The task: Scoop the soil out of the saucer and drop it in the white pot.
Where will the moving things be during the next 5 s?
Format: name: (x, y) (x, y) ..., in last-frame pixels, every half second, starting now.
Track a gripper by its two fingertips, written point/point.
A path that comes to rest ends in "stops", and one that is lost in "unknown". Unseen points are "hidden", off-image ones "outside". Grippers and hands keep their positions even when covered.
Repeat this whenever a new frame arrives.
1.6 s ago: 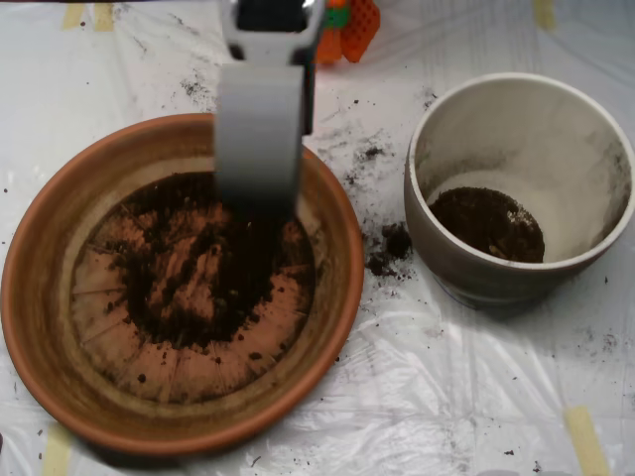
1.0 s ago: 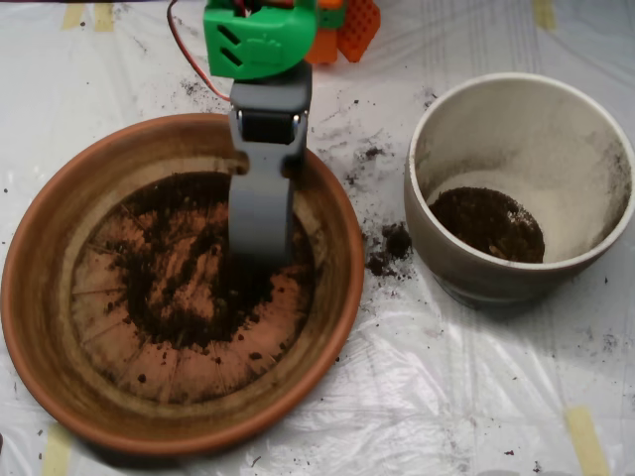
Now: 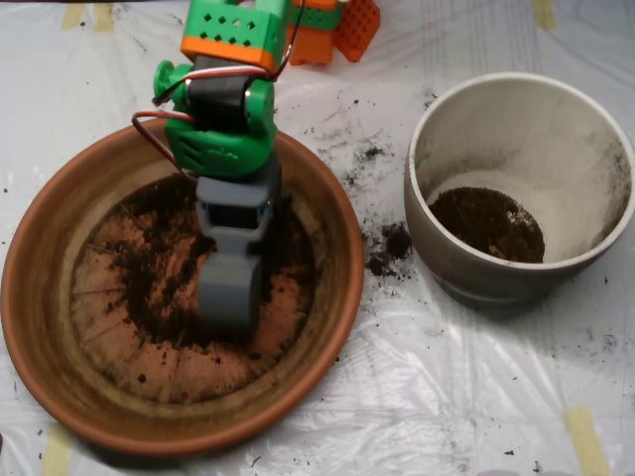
gripper: (246, 243)/(221, 332) (248, 242)/(228, 327) (236, 221)/(225, 263) (230, 216)/(225, 237) (246, 231)/(245, 233) (251, 235)/(250, 237) (363, 193)/(364, 195) (524, 152)/(533, 154) (525, 149)/(626, 185) (482, 153)/(562, 198) (356, 144)/(362, 185)

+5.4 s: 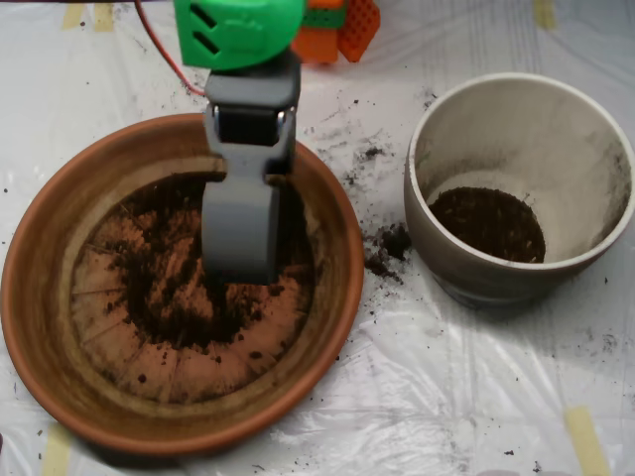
dark soil: (207, 248) (207, 248) (207, 248) (207, 248) (207, 245) (208, 243) (208, 240) (209, 239) stops
gripper: (255, 199)/(230, 279) (220, 224)/(199, 317) (194, 254)/(161, 363) (205, 269)/(192, 359) (209, 253)/(206, 311) (195, 232)/(193, 271) (188, 233)/(183, 263) (193, 229)/(191, 258) (199, 199)/(200, 213) (210, 223)/(210, 223) (226, 264)/(226, 264)

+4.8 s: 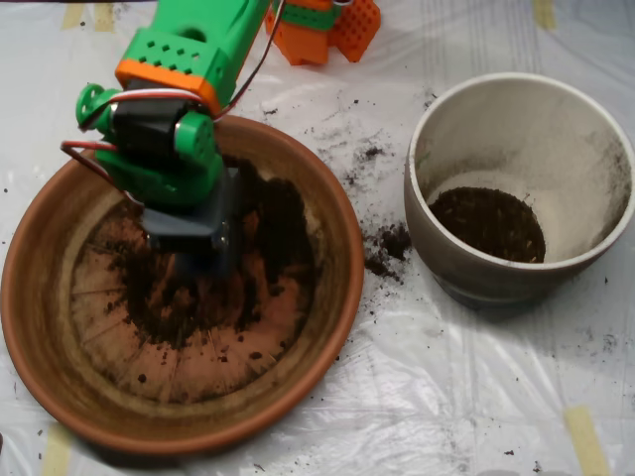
gripper: (208, 259)/(208, 259) (275, 224)/(275, 224) (389, 139)/(389, 139) (527, 148)/(595, 166) (498, 158)/(597, 201) (350, 142)/(364, 184) (239, 193)/(217, 266) (206, 229)/(232, 313) (246, 234)/(296, 307) (240, 220)/(288, 270) (227, 205)/(284, 261)

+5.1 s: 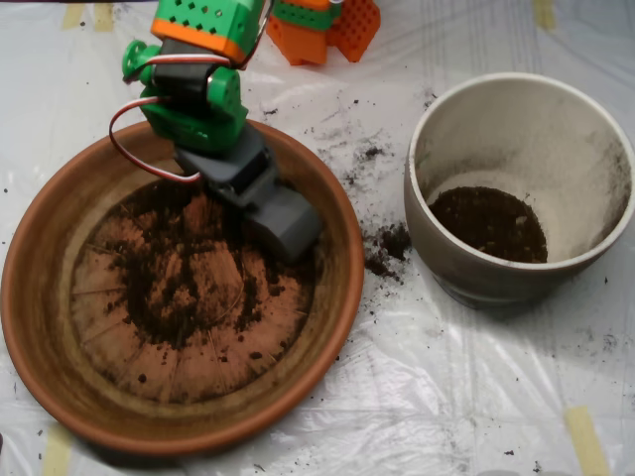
gripper: (226, 204)/(285, 258) (211, 203)/(260, 244) (206, 208)/(250, 246) (206, 210)/(235, 234) (219, 211)/(220, 212) (243, 231)/(243, 232) (275, 254)/(276, 255) (290, 206)/(291, 206) (411, 155)/(412, 155) (505, 157)/(584, 174) (456, 156)/(553, 194)

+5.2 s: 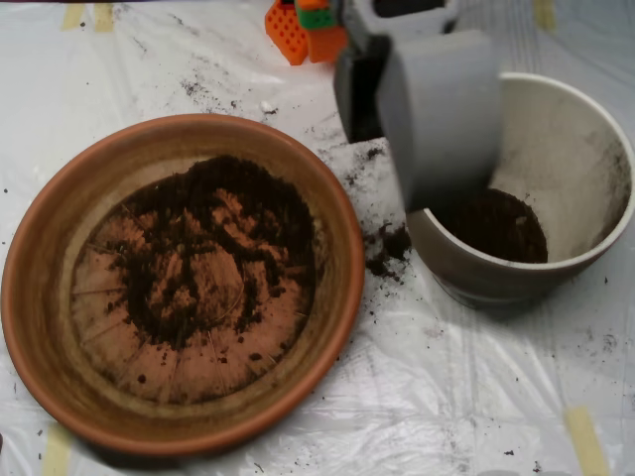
gripper: (386, 146)/(432, 184) (230, 191)/(201, 270) (198, 207)/(172, 310) (181, 231)/(151, 346) (168, 259)/(151, 347) (173, 252)/(162, 303) (168, 264)/(162, 289) (169, 257)/(167, 271) (128, 263)/(128, 263) (230, 196)/(230, 196) (402, 142)/(403, 143)

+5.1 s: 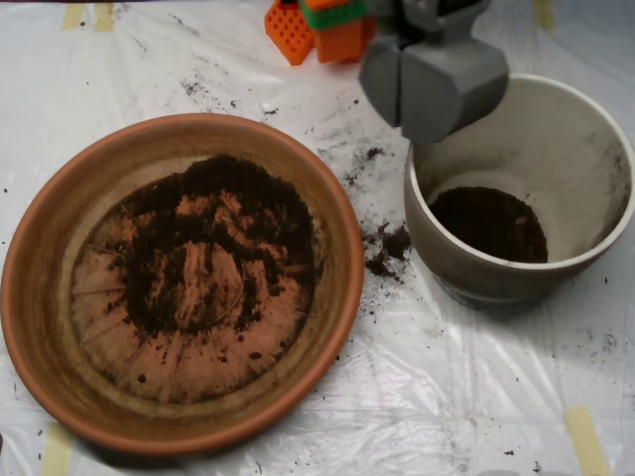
gripper: (444, 130)/(445, 131) (463, 130)/(550, 145) (262, 135)/(245, 161) (198, 158)/(144, 209) (164, 194)/(89, 262) (154, 226)/(90, 299) (148, 236)/(114, 273) (157, 224)/(149, 233) (200, 216)/(200, 217) (301, 157)/(301, 157) (488, 123)/(490, 123)

